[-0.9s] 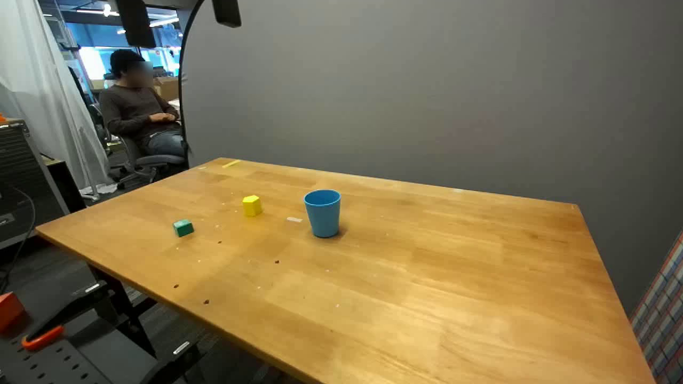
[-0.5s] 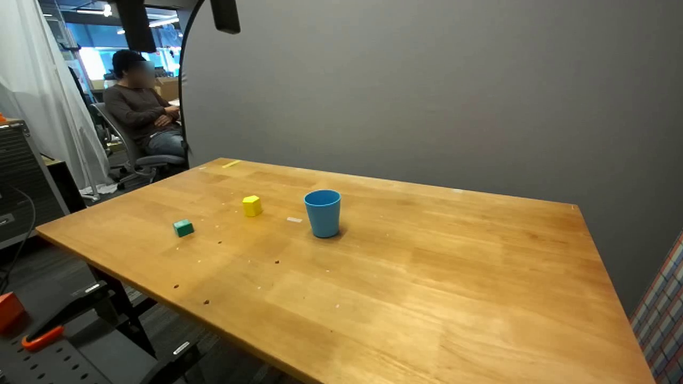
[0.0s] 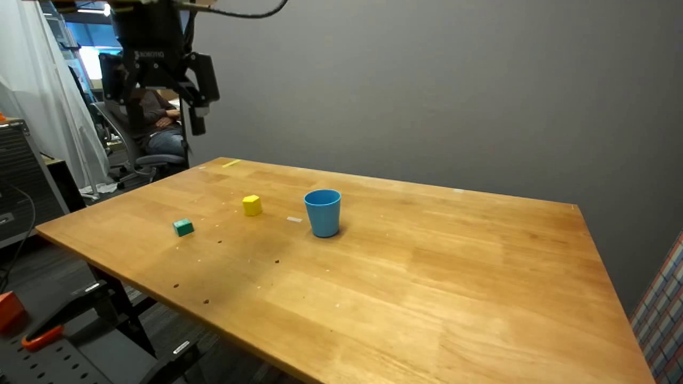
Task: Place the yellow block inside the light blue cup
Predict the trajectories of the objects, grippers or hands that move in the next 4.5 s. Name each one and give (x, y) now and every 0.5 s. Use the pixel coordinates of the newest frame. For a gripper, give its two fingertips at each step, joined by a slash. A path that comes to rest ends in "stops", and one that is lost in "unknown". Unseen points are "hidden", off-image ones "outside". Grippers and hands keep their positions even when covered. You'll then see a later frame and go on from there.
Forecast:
yellow hexagonal block: (252, 206) (252, 206) (252, 206) (254, 206) (256, 204) (263, 189) (286, 169) (306, 156) hidden hidden
robot gripper: (138, 126)/(200, 133) (165, 162)/(214, 161) (192, 198)/(229, 188) (222, 206)/(254, 196) (249, 211)/(276, 201) (256, 196)/(279, 190) (282, 177)/(301, 172) (308, 173)/(325, 169) (313, 191)/(330, 189) (316, 204)/(334, 202)

